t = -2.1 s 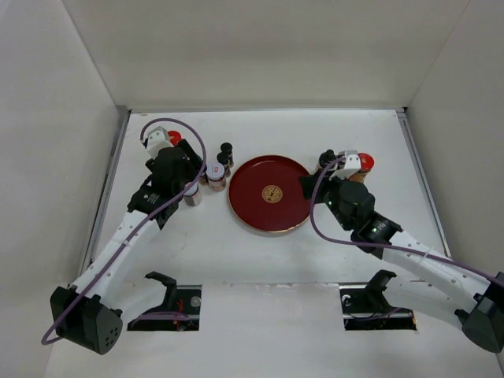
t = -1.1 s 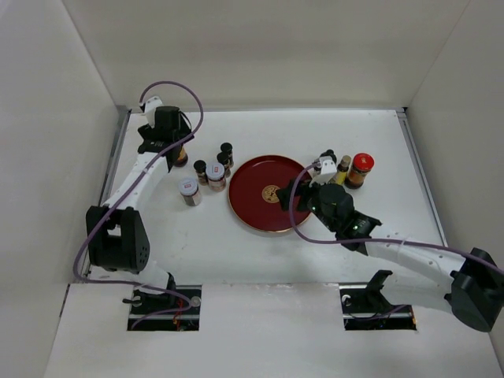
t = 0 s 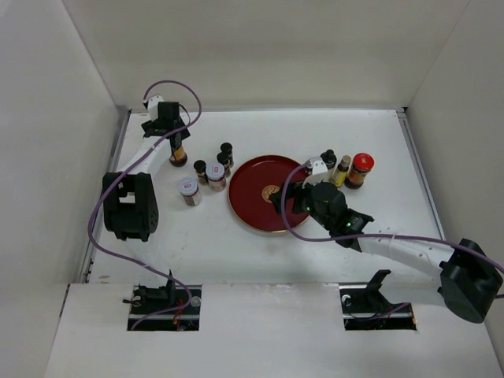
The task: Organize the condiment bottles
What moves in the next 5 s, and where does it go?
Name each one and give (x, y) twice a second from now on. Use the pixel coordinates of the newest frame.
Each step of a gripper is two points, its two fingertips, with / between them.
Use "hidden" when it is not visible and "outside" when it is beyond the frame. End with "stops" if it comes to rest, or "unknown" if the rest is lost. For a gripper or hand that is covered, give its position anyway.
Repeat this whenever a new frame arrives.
red-lidded dark sauce jar: (176, 149) (171, 146) (218, 118) (267, 151) (267, 155) stops
robot's left gripper: (161, 143)/(179, 135) (155, 139)/(174, 130) (204, 106)/(227, 100) (258, 138)/(278, 138) (256, 140)/(276, 140) (257, 143)/(277, 143) (248, 130)/(272, 129) (207, 172)/(228, 169) (204, 174)/(226, 170) (205, 172)/(224, 168) (203, 177)/(221, 174)
robot's right gripper: (270, 195)/(293, 189) (271, 192)/(294, 187) (303, 178)/(310, 178) (316, 172)/(333, 176) (314, 172)/(334, 177) (314, 172)/(335, 177) (314, 171)/(335, 176) (314, 177)/(324, 179) (304, 178)/(324, 181) (301, 180)/(321, 183) (300, 180)/(321, 183)

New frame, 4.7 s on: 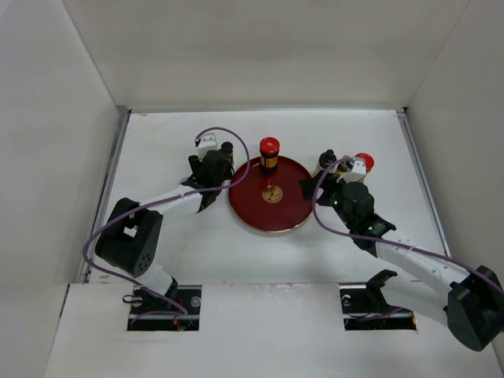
black-capped spice shaker: hidden hidden (224, 164) (224, 164) (224, 164) (224, 164) (224, 164) hidden hidden hidden (241, 182)
robot's left gripper: (205, 170)/(223, 167) (203, 176)/(222, 173) (236, 166)/(255, 165) (244, 161)/(263, 161) (230, 160)/(254, 159) (208, 157)/(226, 153) (214, 155)/(231, 152) (220, 158)/(232, 157) (236, 165)/(249, 164) (233, 175)/(252, 174) (221, 159)/(241, 155)
robot's right gripper: (301, 180)/(321, 183) (300, 180)/(321, 183) (301, 179)/(321, 181) (301, 178)/(322, 181) (303, 178)/(321, 180) (302, 180)/(319, 182) (300, 181)/(320, 183) (300, 181)/(320, 183) (300, 180)/(320, 183) (299, 180)/(320, 183) (307, 182)/(308, 182)

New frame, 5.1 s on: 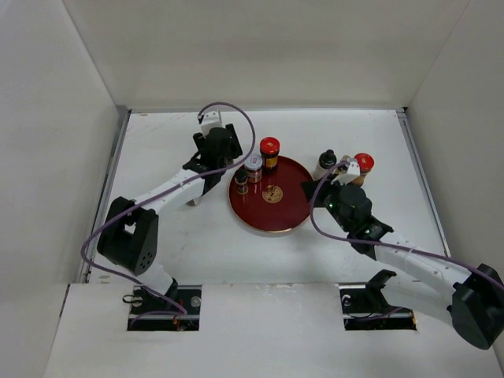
black-capped spice shaker: hidden (227, 154) (227, 154) hidden hidden (242, 198) stops
robot's left gripper: (215, 148)/(235, 143) (219, 142)/(237, 139) (222, 148)/(233, 146) (220, 150)/(233, 149) (225, 182)/(238, 182) (236, 190)/(248, 191) (226, 189)/(249, 189) (184, 181)/(207, 173) (178, 186)/(200, 176) (172, 189)/(193, 179) (177, 191)/(195, 183)
robot's right gripper: (302, 182)/(302, 182) (286, 183)/(301, 181) (287, 183)/(304, 182) (287, 184)/(304, 183) (287, 184)/(304, 183) (287, 184)/(304, 183) (286, 185)/(305, 183) (291, 185)/(299, 185) (284, 187)/(303, 186) stops

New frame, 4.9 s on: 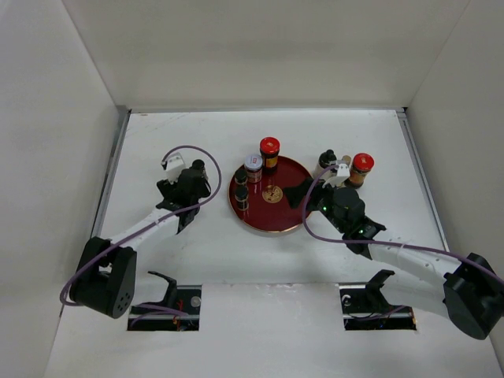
robot's left gripper: (176, 193)/(197, 184) (178, 191)/(196, 184) (212, 159)/(234, 156) (256, 170)/(275, 172) (261, 173)/(279, 175) (263, 167)/(286, 169) (219, 144)/(231, 141) (188, 165)/(207, 157) (194, 164)/(206, 160) (225, 149)/(238, 147) (260, 177)/(273, 179)
robot's right gripper: (283, 188)/(303, 187) (283, 189)/(302, 187) (290, 185)/(302, 184) (319, 175)/(329, 179) (318, 175)/(331, 179) (318, 173)/(334, 179) (323, 176)/(328, 178) (311, 180)/(327, 185) stops

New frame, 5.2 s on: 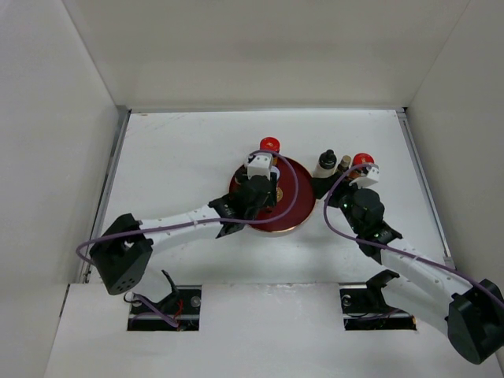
slim yellow-labelled bottle: (341, 171) (341, 171) (341, 171) (341, 171) (341, 171) (341, 171) (336, 173) (324, 177) (306, 170) (289, 159) (286, 159)
robot's left gripper: (262, 186)/(275, 188) (256, 194)/(275, 197) (254, 179)/(280, 183) (216, 177)/(225, 176) (194, 189)/(204, 184) stops
robot's right gripper: (312, 178)/(327, 183) (311, 178)/(328, 183) (316, 177)/(325, 179) (333, 155)/(348, 160) (342, 157)/(356, 162) (343, 159)/(357, 163) (344, 155)/(352, 157) (339, 159)/(348, 161) (304, 156)/(313, 157) (287, 144)/(295, 144) (281, 139)/(303, 139)

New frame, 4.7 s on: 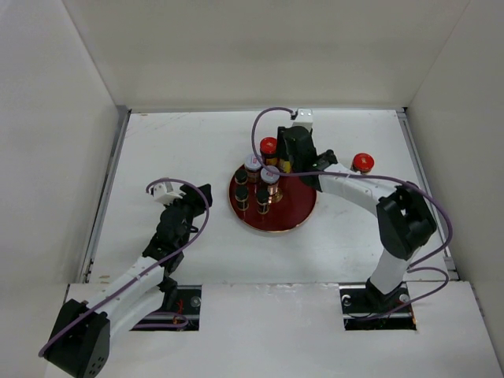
white bottle with black cap: (324, 166) (324, 166) (324, 166) (322, 166) (309, 172) (299, 179) (299, 180) (299, 180) (299, 180) (299, 180) hidden
red-lidded orange-labelled jar: (359, 171) (359, 171) (359, 171) (359, 171) (359, 171) (359, 171) (359, 171) (359, 171) (352, 176) (328, 193) hidden
robot's right gripper: (280, 144)/(295, 144) (300, 131)/(324, 134) (317, 149)/(341, 154) (321, 158)/(338, 161) (297, 163)/(315, 164) (288, 165)/(312, 166) (351, 147)/(375, 159) (352, 160)/(376, 170) (350, 170)/(369, 178) (322, 189)/(343, 192) (282, 194)/(302, 192)

